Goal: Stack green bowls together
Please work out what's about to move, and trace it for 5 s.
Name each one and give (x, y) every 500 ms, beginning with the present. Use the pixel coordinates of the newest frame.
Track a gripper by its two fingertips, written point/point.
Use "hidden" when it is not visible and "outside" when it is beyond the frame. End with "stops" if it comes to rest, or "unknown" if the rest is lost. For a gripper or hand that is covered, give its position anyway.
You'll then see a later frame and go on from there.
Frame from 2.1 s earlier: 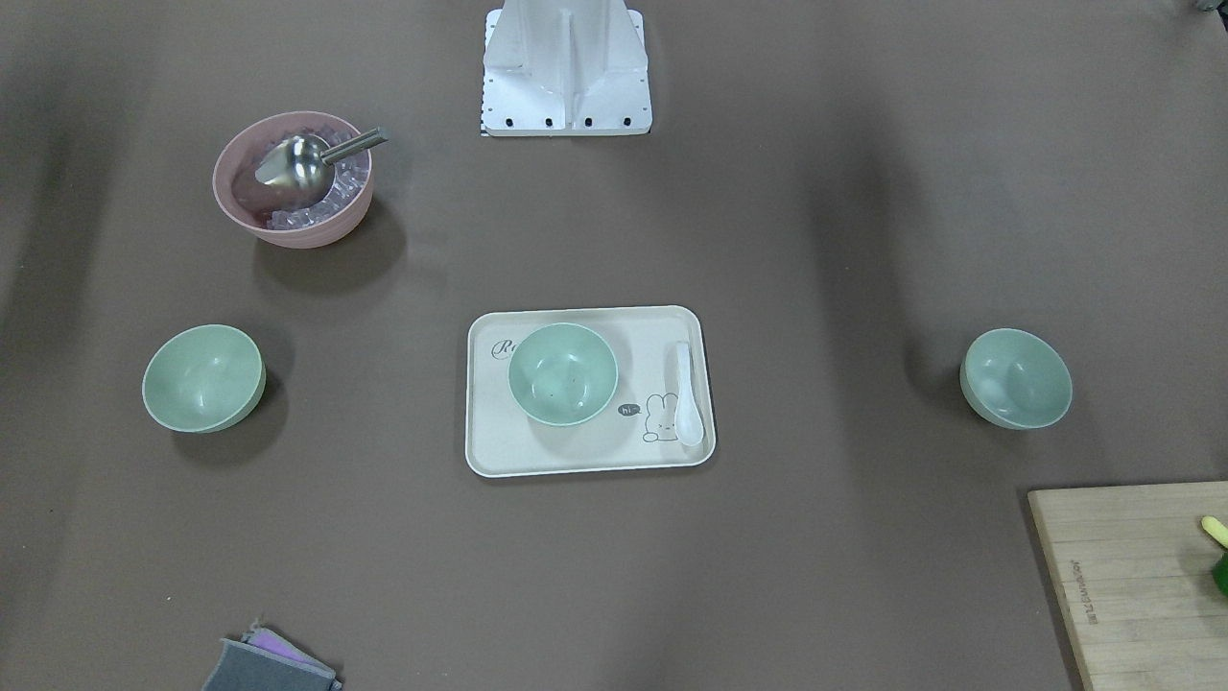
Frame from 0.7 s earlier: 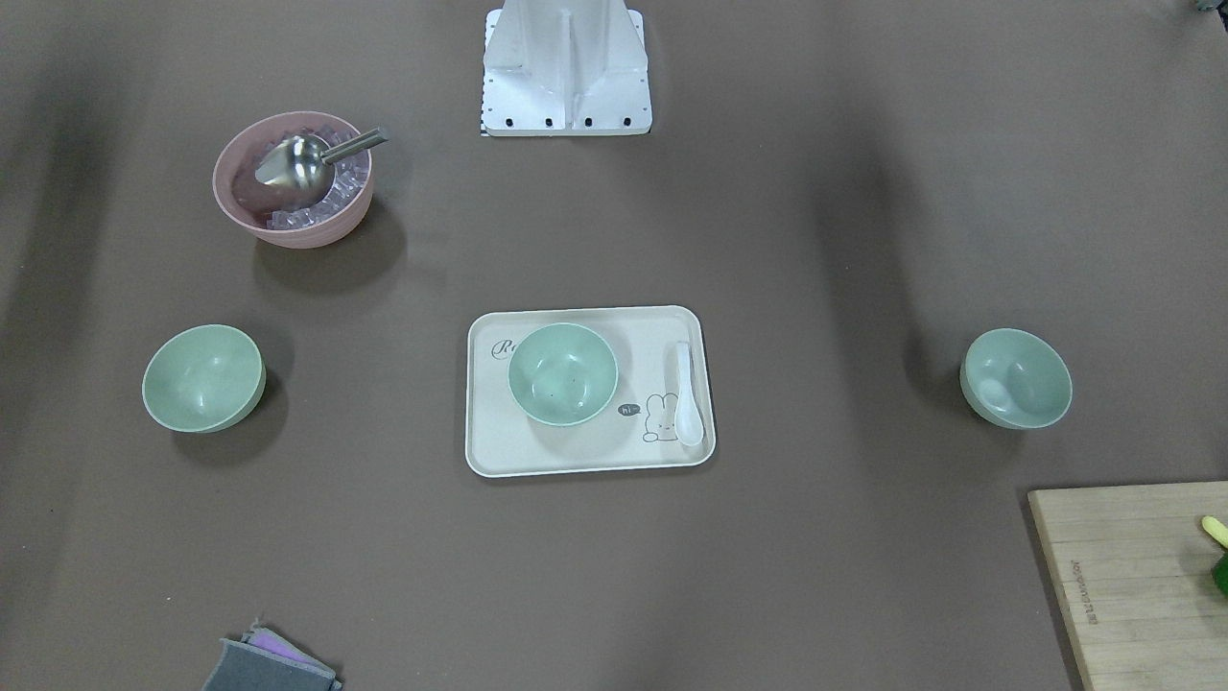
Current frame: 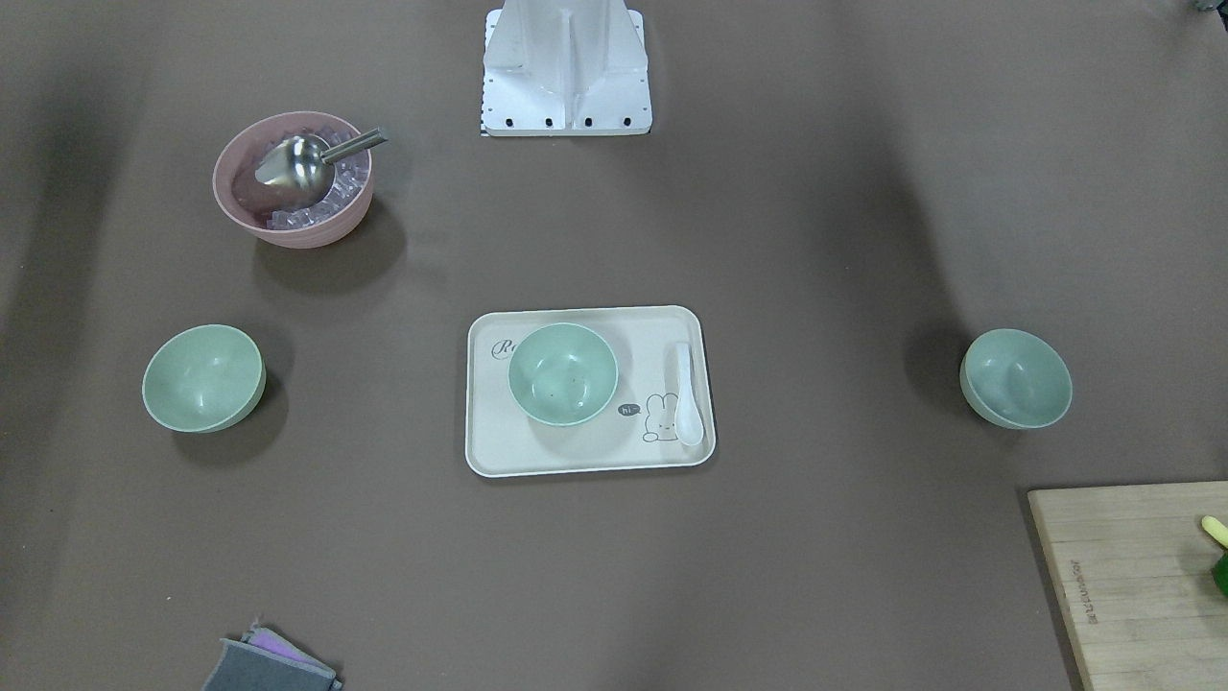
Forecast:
green bowl: (1017, 378) (1017, 378) (1016, 378) (1015, 378) (1014, 377) (998, 374) (907, 360) (817, 346) (728, 332) (658, 339) (588, 346)
robot's left gripper: outside outside/(1180, 336) (1138, 389)/(1078, 374) (1073, 399)/(1042, 392) (1072, 392)/(1051, 387) (1062, 389)/(1058, 388) (1048, 385)/(1046, 385) (979, 357)/(977, 357) (787, 340)/(784, 340) (675, 349)/(673, 348) (639, 347)/(636, 347)

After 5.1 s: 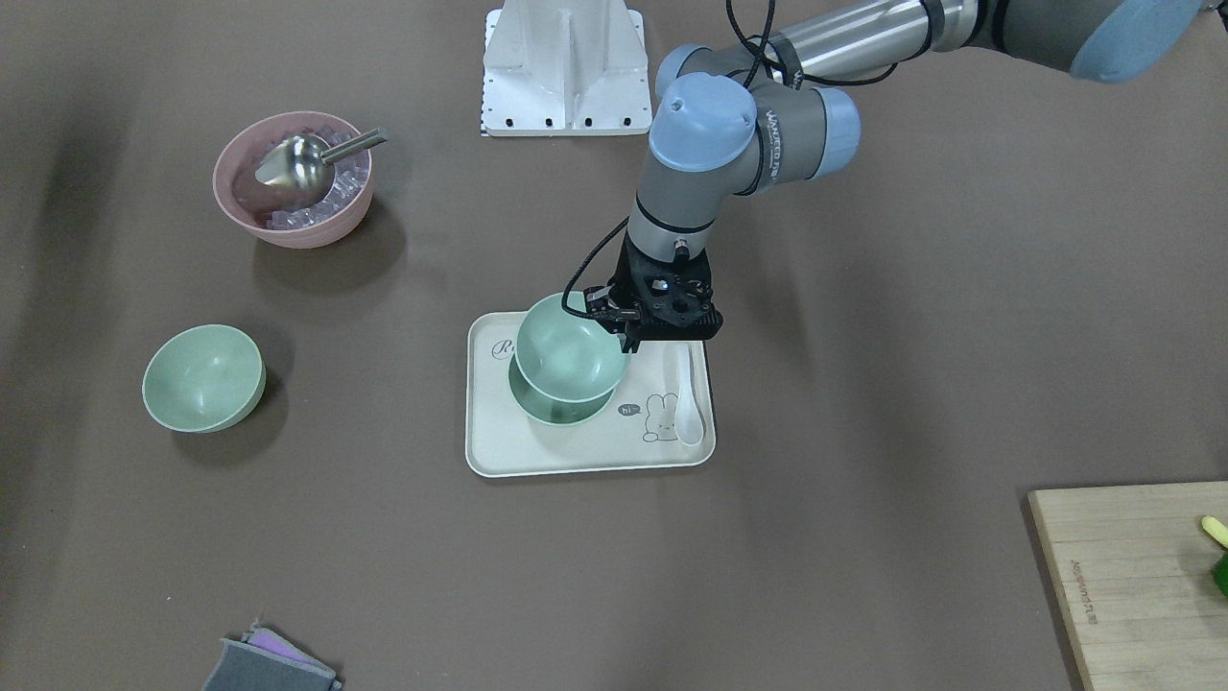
robot's left gripper: (632, 348)/(629, 348) (625, 367)/(623, 367) (621, 369)/(619, 369) (622, 369)/(619, 369) (621, 367)/(619, 368) (619, 364)/(616, 364) (619, 364)/(609, 364) (655, 353)/(590, 349) (801, 331)/(728, 318) (1070, 335)/(987, 317) (1201, 316)/(1110, 297)
robot's right gripper: outside outside outside outside outside outside outside outside (2, 282)/outside (98, 340)/(18, 347) (190, 364)/(116, 367)

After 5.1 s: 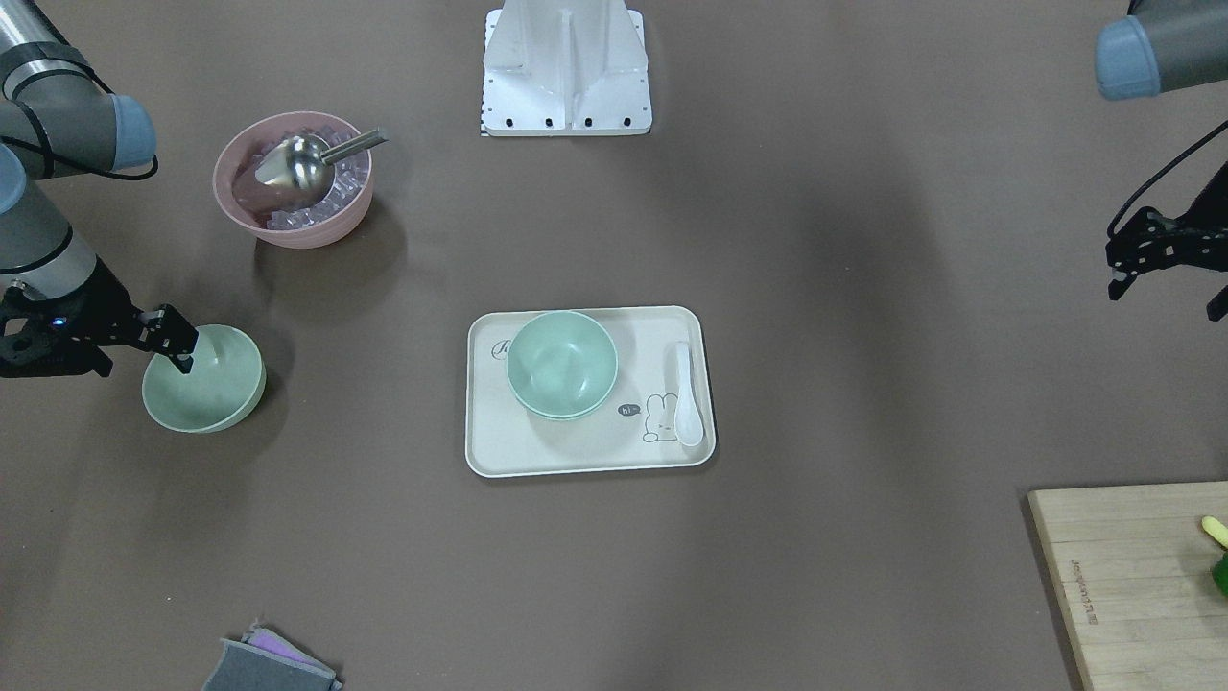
green bowl: (203, 378) (208, 377) (212, 377) (216, 376) (296, 366) (386, 354) (476, 343) (520, 345) (549, 353) (564, 357) (564, 357)
robot's left gripper: (1207, 315)/(1116, 295) (1211, 314)/(1120, 295) (1211, 314)/(1119, 295) (1206, 313)/(1115, 294) (1210, 302)/(1126, 286) outside outside stops
robot's right gripper: (197, 365)/(123, 367) (191, 369)/(139, 369) (179, 373)/(159, 373) (177, 376)/(172, 376) (222, 389)/(217, 389) (317, 368)/(312, 368) (427, 342)/(423, 342) (499, 347)/(495, 346) (513, 353)/(509, 353) stops

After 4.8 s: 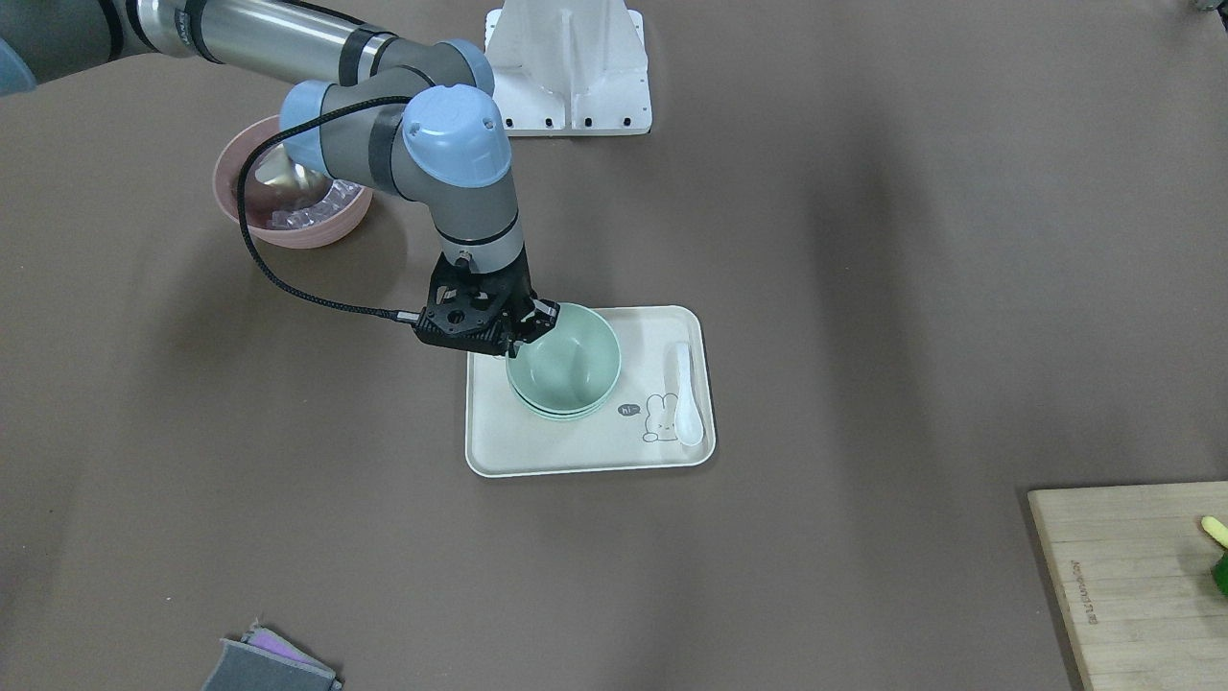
robot's right gripper: (516, 353)/(513, 352) (515, 354)/(511, 353) (518, 354)/(513, 354) (539, 359)/(488, 351) (516, 368)/(444, 362) (362, 392)/(282, 395) (120, 368)/(27, 382) outside outside outside outside

